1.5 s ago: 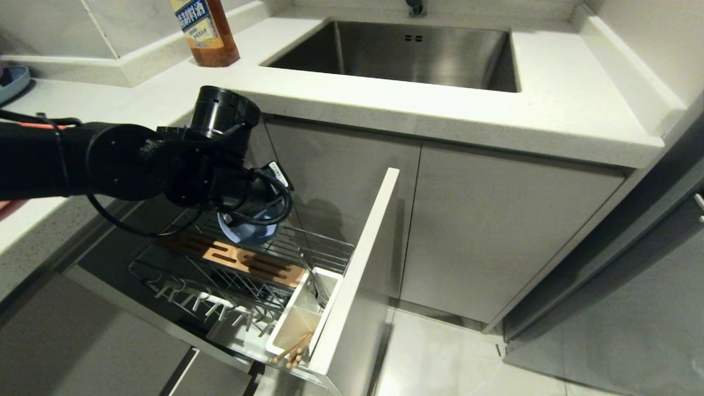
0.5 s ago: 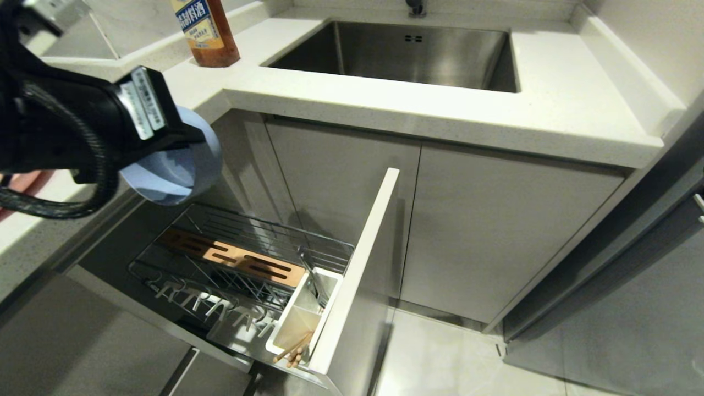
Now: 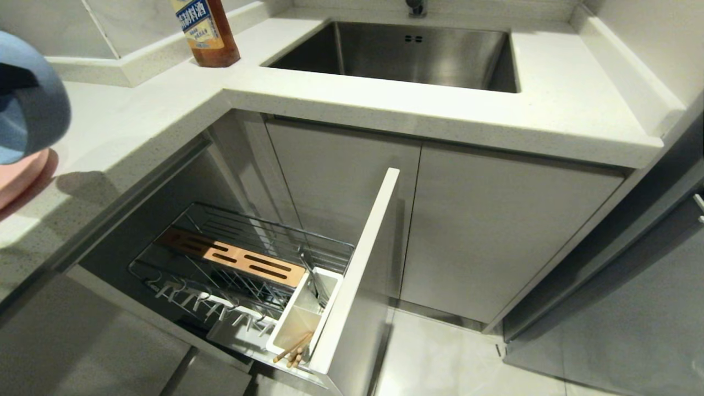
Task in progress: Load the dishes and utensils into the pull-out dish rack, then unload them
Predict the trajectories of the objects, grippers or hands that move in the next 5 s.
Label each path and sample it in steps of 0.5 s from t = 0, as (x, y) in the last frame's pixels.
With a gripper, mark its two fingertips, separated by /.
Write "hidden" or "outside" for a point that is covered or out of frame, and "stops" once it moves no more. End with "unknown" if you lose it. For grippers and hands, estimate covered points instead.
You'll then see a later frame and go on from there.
robot's left gripper: (18, 74)/(19, 74) outside outside outside outside outside outside outside outside outside outside

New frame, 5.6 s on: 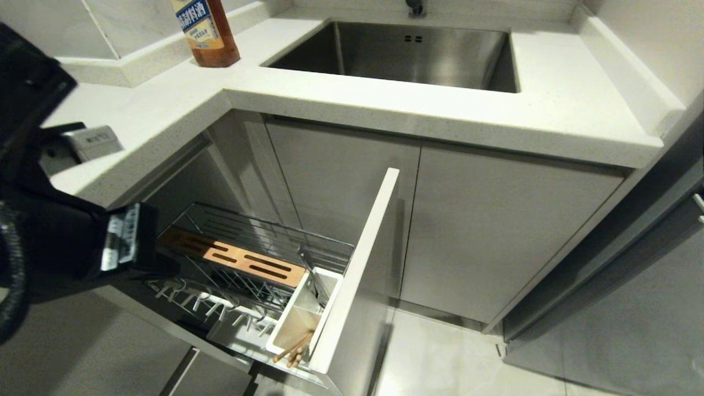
wooden chopstick: (294, 348) (294, 348) (294, 348) (294, 348) (292, 347) (290, 345) (288, 345) (287, 345) (280, 342) (272, 337) (264, 333)
wooden chopstick: (298, 351) (298, 351) (298, 351) (298, 351) (299, 351) (302, 350) (303, 349) (301, 350) (296, 349) (290, 348) (284, 348)
robot's left gripper: (170, 265)/(171, 265) (212, 308)/(214, 307) (205, 348)/(243, 339) (208, 378)/(273, 362) (220, 382)/(289, 363) (223, 383)/(293, 362) (227, 380)/(296, 357) (240, 375)/(286, 360) (261, 369)/(267, 367) (261, 364)/(266, 362) (250, 353)/(255, 350)

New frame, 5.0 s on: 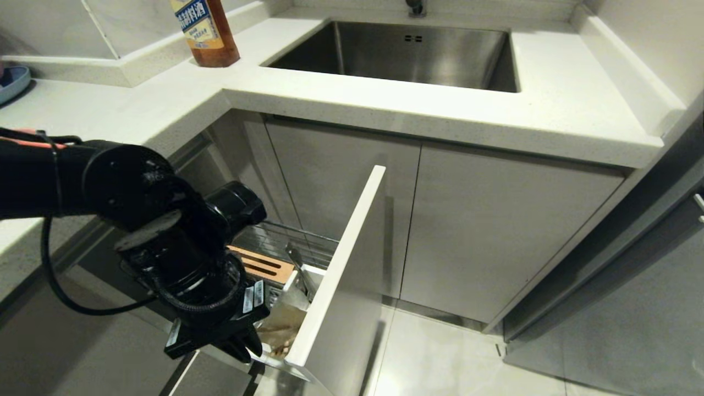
wooden chopstick: (264, 333) (235, 328) (191, 329) (123, 248) (43, 112) hidden hidden hidden hidden hidden hidden
robot's left gripper: (250, 353)/(255, 350) (219, 356)/(226, 352) (157, 380)/(165, 376) (6, 344)/(9, 341) outside outside outside outside outside/(2, 164) outside/(1, 169) outside/(15, 162)

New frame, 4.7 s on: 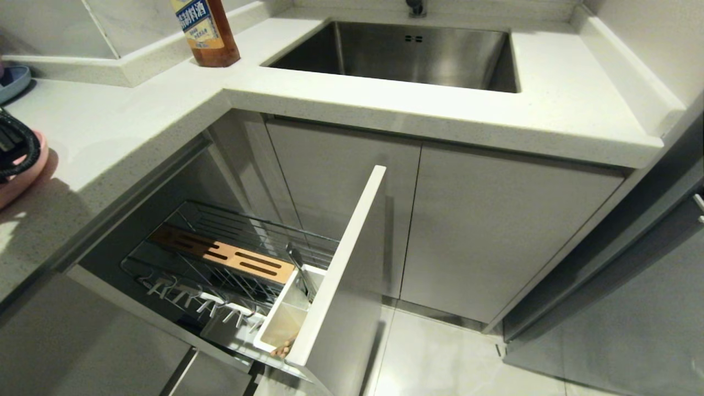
robot's left gripper: outside outside/(23, 153) outside/(42, 135) outside/(22, 115) (9, 128)/(11, 127) (114, 215)/(115, 215) (185, 282)/(186, 282) (207, 322)/(209, 321) (214, 338)/(236, 331) (208, 348)/(264, 329) (212, 361)/(280, 337)

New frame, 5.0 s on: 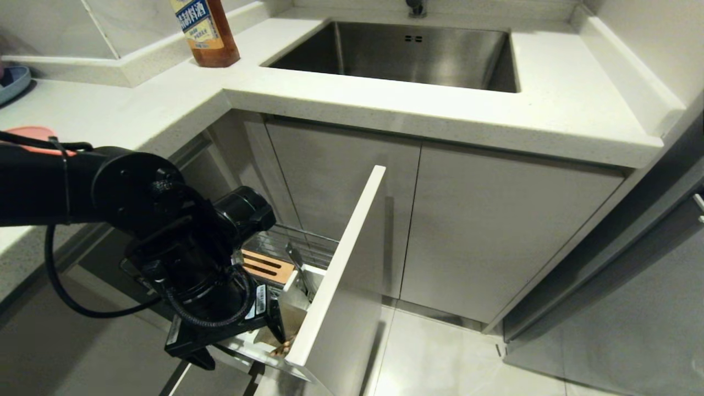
pull-out dish rack drawer: (269, 282) (269, 282) (269, 282) (269, 282) (272, 283) (289, 286) stops
robot's left gripper: (212, 361)/(280, 337) (203, 369)/(276, 342) (199, 374)/(274, 347) (195, 377)/(271, 349) (207, 376)/(280, 350) (214, 376)/(284, 351) (219, 380)/(290, 354) (223, 388)/(294, 362) (228, 395)/(298, 369) (232, 387)/(300, 362) (247, 381)/(282, 368)

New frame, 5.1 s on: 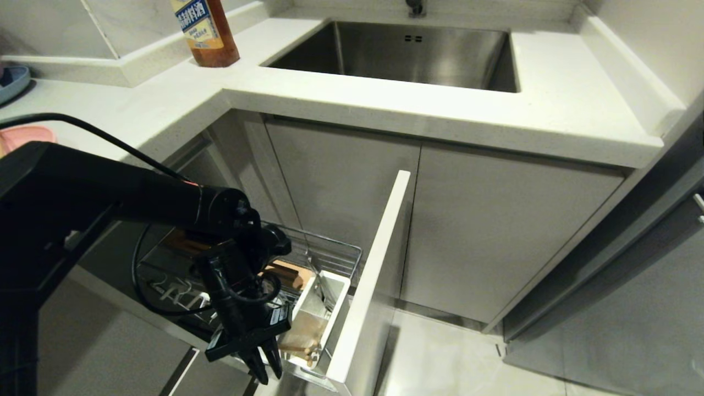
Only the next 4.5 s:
wooden chopstick: (286, 349) (278, 345) (262, 335) (240, 327) (196, 319) (129, 229) (62, 137) (3, 46) hidden hidden
pull-out dish rack drawer: (294, 288) (272, 283) (265, 280) stops
robot's left gripper: (259, 377)/(272, 372) (261, 374)/(267, 372) (252, 364)/(257, 362) (226, 364)/(232, 361) (174, 387)/(181, 384) (103, 376)/(110, 373) outside outside outside outside

